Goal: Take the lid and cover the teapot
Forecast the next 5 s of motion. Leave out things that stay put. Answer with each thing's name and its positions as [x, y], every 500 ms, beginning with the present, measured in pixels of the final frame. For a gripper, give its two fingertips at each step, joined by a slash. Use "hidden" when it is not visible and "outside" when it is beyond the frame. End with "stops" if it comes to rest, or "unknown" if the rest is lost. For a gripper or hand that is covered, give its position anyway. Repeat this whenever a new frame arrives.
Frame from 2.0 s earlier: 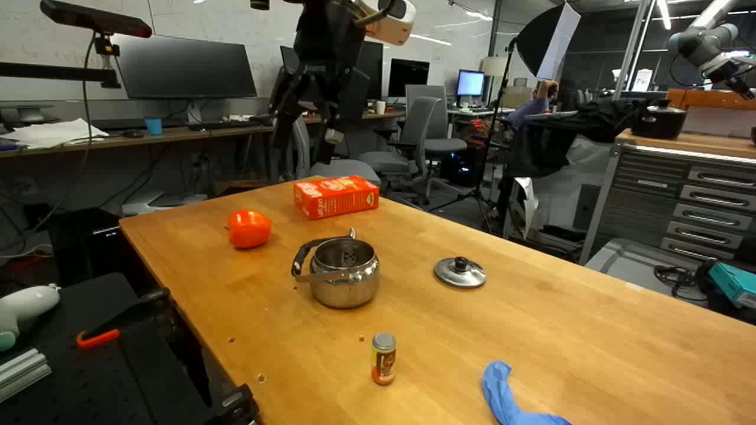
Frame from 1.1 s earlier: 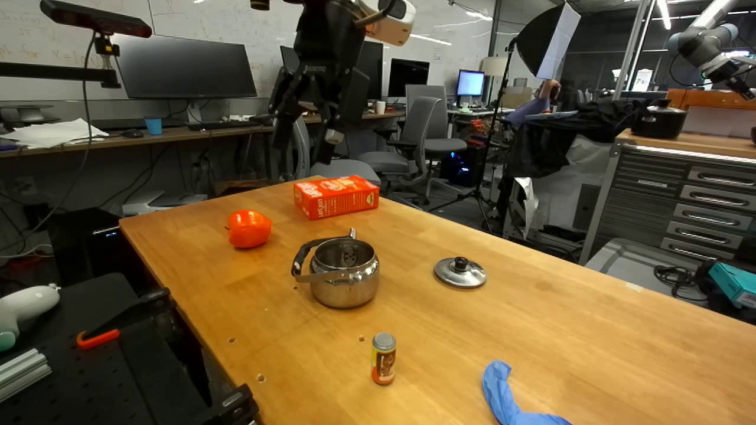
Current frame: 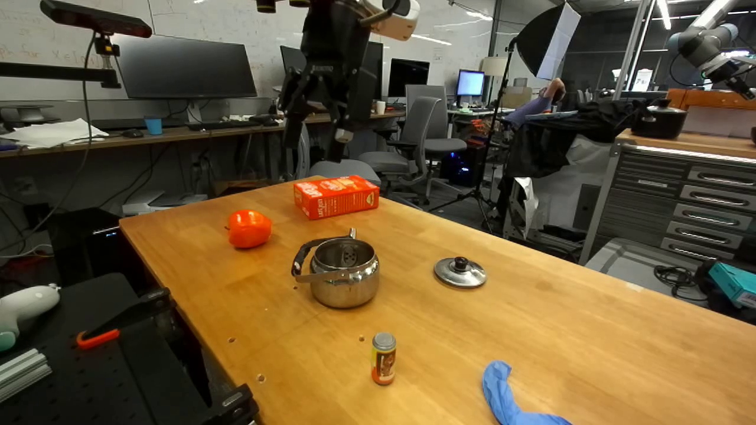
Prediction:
gripper: [332, 162]/[291, 150] [361, 143]/[324, 130] [394, 124]/[359, 111] [422, 132]/[392, 119] [439, 153]/[412, 138] [462, 173]/[437, 157] [476, 194]/[453, 177] [480, 223]/[457, 204] [475, 240]/[453, 220] [472, 250]/[450, 228] [477, 263]/[456, 239]

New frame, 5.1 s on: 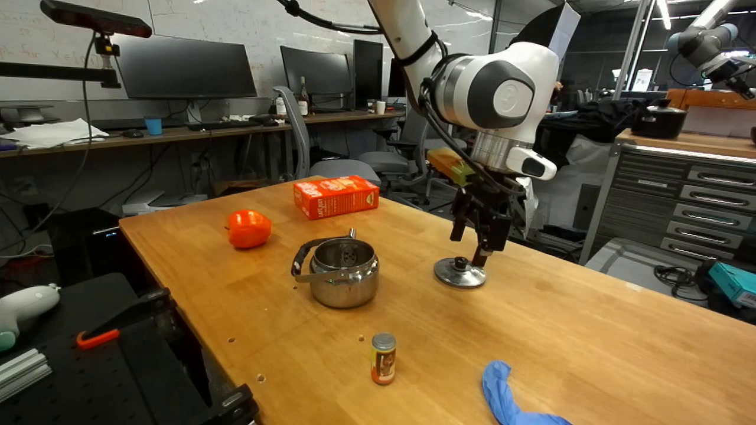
steel lid with black knob: [459, 272] [459, 272] [458, 270] [458, 261] [456, 239] [450, 209] [422, 210] [393, 228] [370, 243] [355, 244] [345, 233]
gripper: [477, 266]/[456, 243] [471, 268]/[454, 250] [466, 263]/[459, 256] [465, 261]/[458, 253] [471, 226]/[464, 219] [460, 200]/[452, 195] [431, 199]/[422, 194] [401, 217]/[390, 212] [380, 234]/[368, 230] [362, 236]/[348, 232] [353, 220]/[340, 216]

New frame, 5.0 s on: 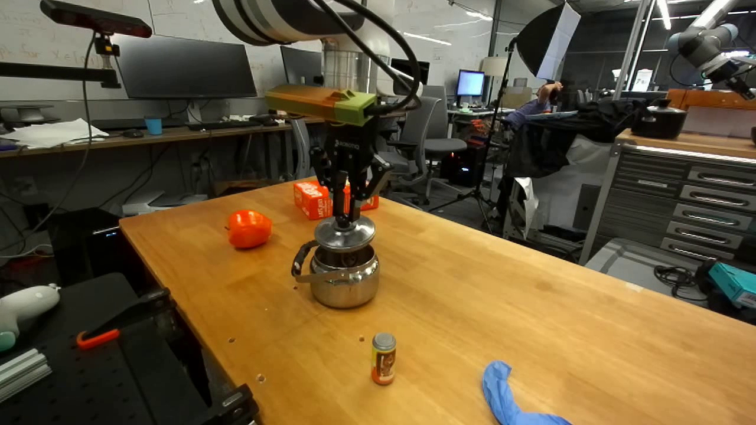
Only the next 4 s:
steel lid with black knob: [345, 233] [344, 232] [346, 235] [346, 242] [346, 248] [346, 254] stops
gripper: [353, 220]/[340, 216] [352, 219]/[339, 214] [355, 223]/[341, 219] [353, 232]/[339, 227] [353, 238]/[340, 233] [357, 243]/[343, 237] [358, 244]/[345, 239] [371, 245]/[336, 231] [383, 226]/[341, 209]

